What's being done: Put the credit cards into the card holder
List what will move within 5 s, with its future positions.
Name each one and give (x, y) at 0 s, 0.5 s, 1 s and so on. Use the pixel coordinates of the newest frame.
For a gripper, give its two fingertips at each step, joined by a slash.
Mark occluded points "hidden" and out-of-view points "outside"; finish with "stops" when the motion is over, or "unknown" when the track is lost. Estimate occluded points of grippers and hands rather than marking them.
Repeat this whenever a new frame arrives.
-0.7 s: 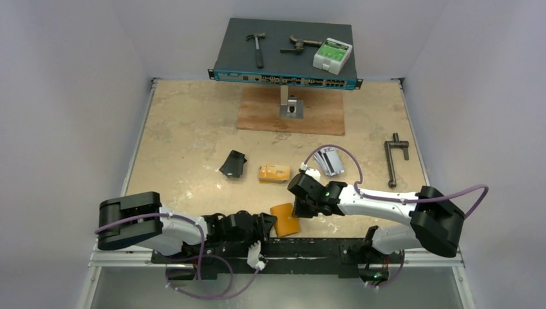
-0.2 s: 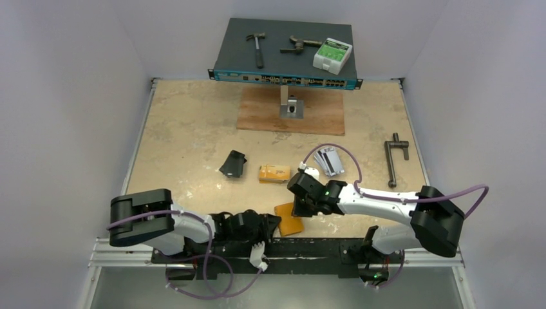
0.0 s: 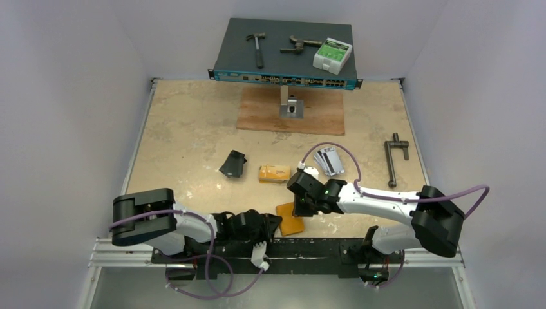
orange card holder: (290, 219) (290, 219) (290, 219) (290, 219) (290, 219) (290, 219) (290, 219) (287, 219) (279, 216) (274, 212) (274, 212)
robot's left gripper: (281, 219)/(280, 220) (281, 219)/(280, 220) (281, 219)/(280, 220) (281, 219)/(279, 220) (281, 219)/(279, 220) (281, 219)/(279, 219) (280, 219)/(279, 219) (278, 219)/(277, 219) (266, 212)/(265, 213) (266, 206)/(259, 213) (242, 143)/(247, 172)
robot's right gripper: (294, 213)/(295, 213) (293, 214)/(294, 214) (292, 213)/(293, 213) (292, 214)/(293, 214) (291, 217)/(292, 217) (291, 218)/(292, 218) (291, 219)/(292, 219) (282, 223)/(291, 219) (279, 232)/(289, 230) (281, 206)/(292, 206) (296, 168)/(322, 174)

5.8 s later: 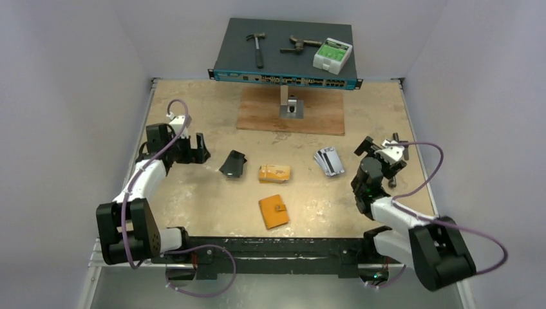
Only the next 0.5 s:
robot's right gripper: (371, 141)/(393, 156) (356, 139)/(380, 147)

